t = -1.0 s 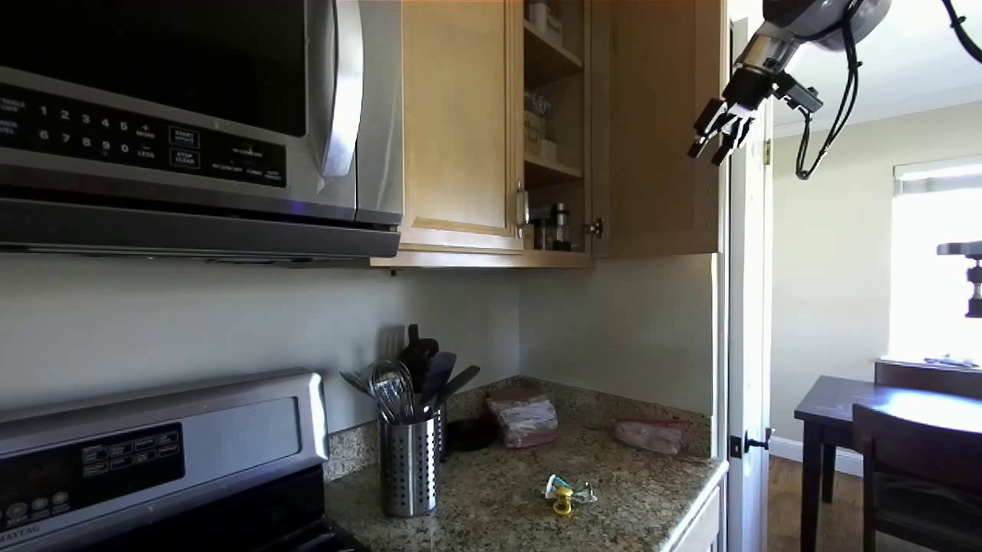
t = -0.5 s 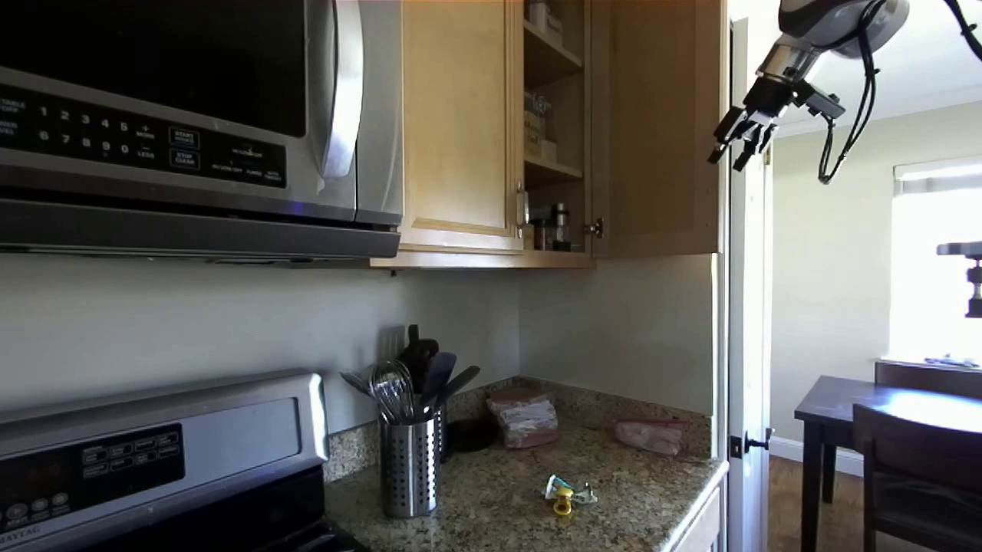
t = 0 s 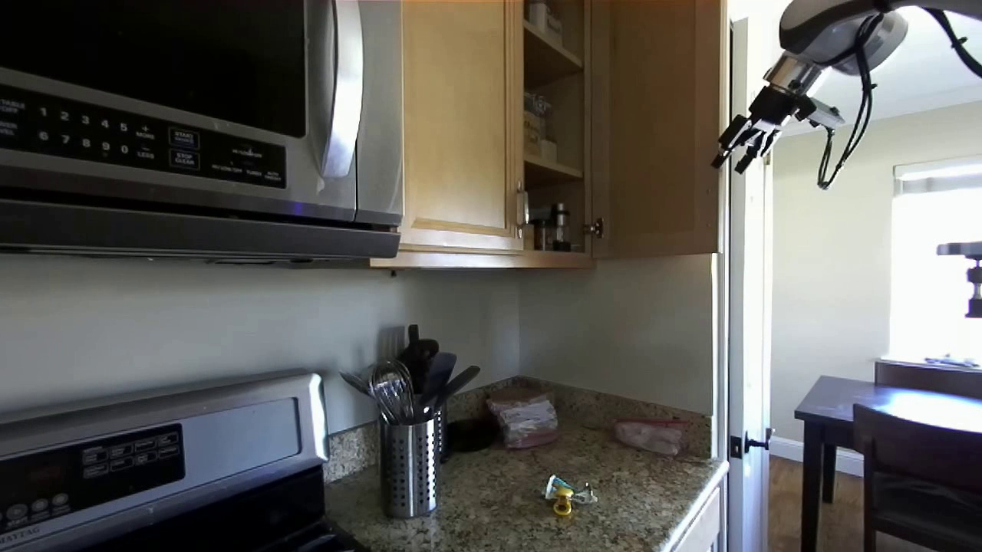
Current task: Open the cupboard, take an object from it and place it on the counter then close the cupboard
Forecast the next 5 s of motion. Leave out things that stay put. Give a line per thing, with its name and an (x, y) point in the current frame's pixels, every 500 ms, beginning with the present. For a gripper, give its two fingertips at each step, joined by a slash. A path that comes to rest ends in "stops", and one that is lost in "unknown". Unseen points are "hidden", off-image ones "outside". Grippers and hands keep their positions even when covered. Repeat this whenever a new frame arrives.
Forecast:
wooden cupboard door: (664, 126) (656, 126) (647, 126) (622, 126) (594, 126) (581, 126) (574, 126) (566, 126) stops
gripper: (738, 171)/(717, 167) (714, 184)/(696, 179) (686, 165)/(673, 155) (620, 152)/(617, 129) (618, 164)/(621, 140) (621, 173)/(619, 161) (574, 182)/(573, 180) (545, 185)/(545, 184) (556, 186)/(555, 184) (607, 201)/(600, 196) (652, 204)/(646, 194)

